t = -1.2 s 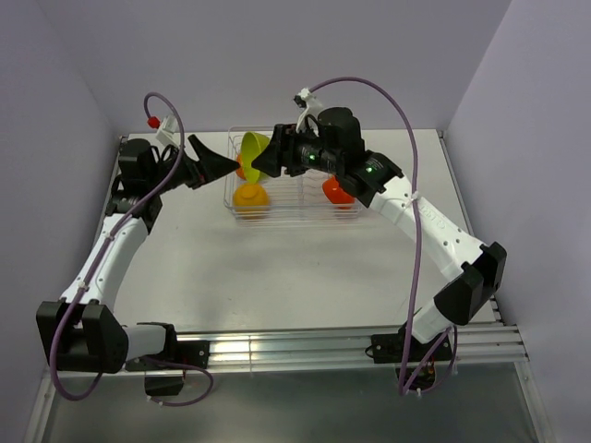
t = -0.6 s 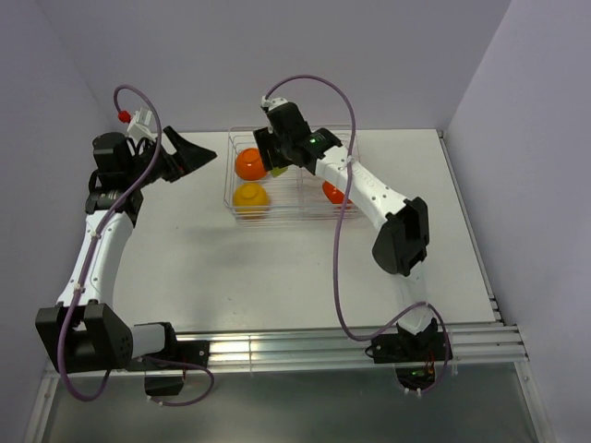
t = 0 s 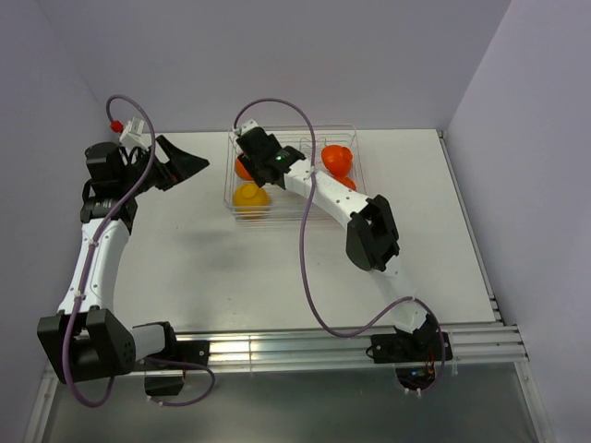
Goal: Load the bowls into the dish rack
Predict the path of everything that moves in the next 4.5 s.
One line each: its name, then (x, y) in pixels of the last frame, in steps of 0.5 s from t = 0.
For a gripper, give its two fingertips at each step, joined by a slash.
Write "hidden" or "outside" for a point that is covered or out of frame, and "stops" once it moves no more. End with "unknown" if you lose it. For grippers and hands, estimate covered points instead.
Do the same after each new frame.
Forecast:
robot's left gripper: (191, 170)/(207, 161) (187, 172)/(203, 163) (186, 174)/(201, 164) (185, 174)/(201, 165) (186, 174)/(201, 165) (186, 175)/(201, 165) (186, 176)/(202, 166) (178, 169)/(198, 161) (171, 192)/(195, 186) (166, 222)/(193, 220)
robot's right gripper: (265, 175)/(282, 163) (267, 171)/(284, 159) (273, 174)/(289, 161) (274, 175)/(290, 163) (277, 180)/(292, 167) (274, 186)/(294, 168) (267, 189)/(289, 171) (283, 150)/(312, 138) (362, 171)/(392, 164) (377, 239)/(404, 233)

